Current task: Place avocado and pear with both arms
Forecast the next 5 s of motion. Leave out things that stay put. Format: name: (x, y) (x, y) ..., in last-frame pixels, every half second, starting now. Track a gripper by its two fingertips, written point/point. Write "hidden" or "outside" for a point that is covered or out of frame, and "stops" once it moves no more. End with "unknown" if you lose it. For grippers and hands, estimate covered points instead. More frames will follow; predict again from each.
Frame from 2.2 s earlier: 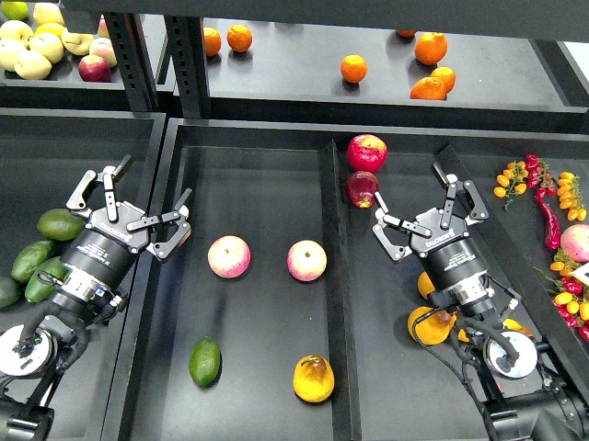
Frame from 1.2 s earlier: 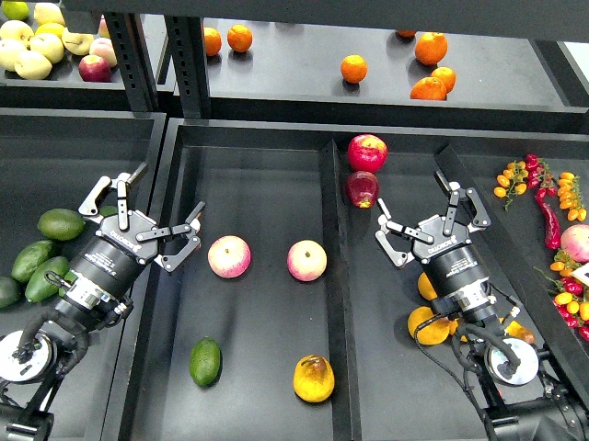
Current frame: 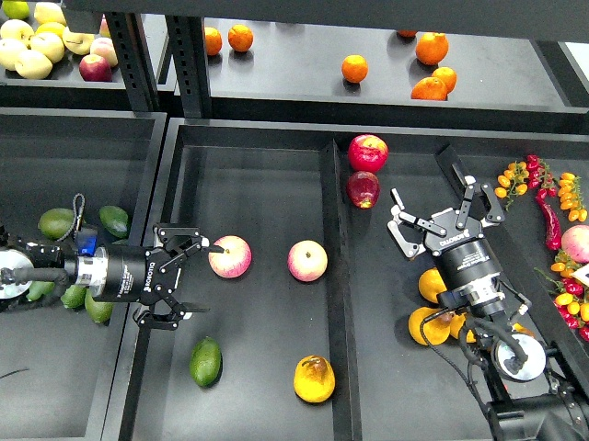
green avocado: (204, 361) (204, 361) (204, 361) (204, 361) (204, 362) (204, 363) (205, 354) (139, 290) (62, 286) (51, 315) (61, 321)
robot's left gripper: (214, 261)/(192, 310) (175, 301)/(133, 327) (204, 311)/(161, 332) (205, 325)/(161, 345) (212, 338)/(169, 357) (212, 357)/(174, 373) (216, 357)/(191, 368) (183, 269)/(159, 283) (62, 276)/(36, 295) (70, 298)/(34, 328) (83, 285)/(50, 325)
robot's right gripper: (460, 171)/(406, 190) (477, 167)/(421, 183) (478, 169)/(422, 185) stops

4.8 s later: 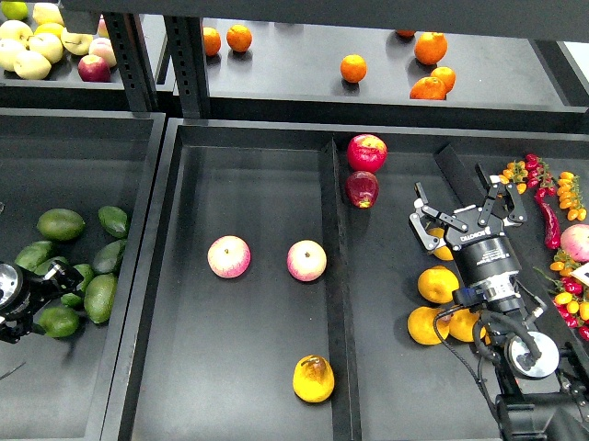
robot's left gripper: (73, 298)/(33, 334) (124, 234)/(114, 281) (138, 156)/(167, 200) (118, 97)/(169, 138) (88, 115)/(146, 150) (92, 112)/(150, 148) (92, 109)/(151, 146) (99, 112)/(158, 149) (103, 112)/(161, 151) (106, 114)/(163, 153) (113, 117)/(169, 156)
robot's right gripper: (479, 172)/(423, 188) (480, 171)/(424, 187) (482, 170)/(426, 185) (482, 166)/(425, 181) (442, 151)/(389, 177) (402, 162)/(383, 216) (386, 189)/(383, 243) (356, 244)/(382, 286) (324, 316)/(357, 354) (328, 342)/(360, 379) (323, 333)/(353, 372)

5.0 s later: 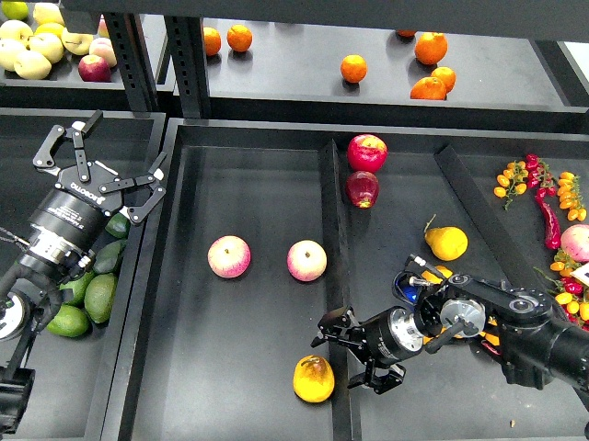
yellow pear: (313, 379) (313, 379) (313, 379) (312, 379) (308, 380) (316, 368) (338, 324) (400, 322) (398, 354) (396, 376) (399, 374)
robot's left gripper: (113, 117)/(169, 156) (112, 120)/(168, 159) (113, 121)/(169, 160) (115, 121)/(171, 160) (115, 124)/(171, 163) (120, 126)/(175, 165) (121, 127)/(176, 167) stops
robot's right gripper: (323, 333)/(353, 372) (321, 332)/(350, 371) (319, 335)/(344, 377) (313, 339)/(328, 370) (308, 361)/(315, 374) (315, 351)/(319, 360) (322, 308)/(326, 317) (403, 302)/(406, 311) (394, 339)/(399, 353) (396, 338)/(410, 377) (413, 298)/(425, 345)

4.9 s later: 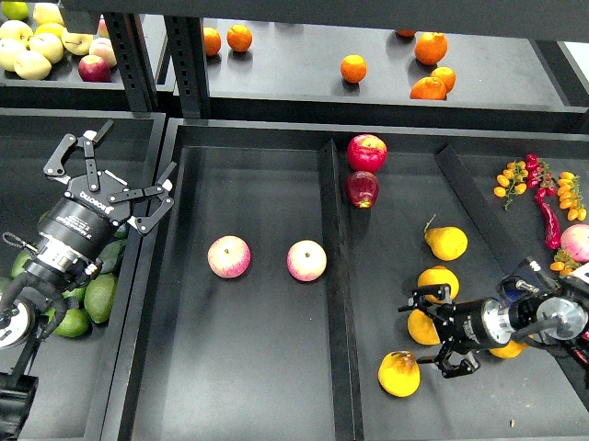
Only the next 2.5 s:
robot's left gripper: (124, 128)/(178, 168) (126, 129)/(180, 170) (125, 128)/(179, 169) (123, 128)/(178, 168) (120, 146)/(173, 184) (125, 161)/(177, 198)
robot's right gripper: (406, 312)/(421, 359) (442, 223)/(435, 272) (383, 181)/(349, 220) (440, 146)/(390, 166) (434, 208)/(385, 228) (432, 224)/(383, 245)

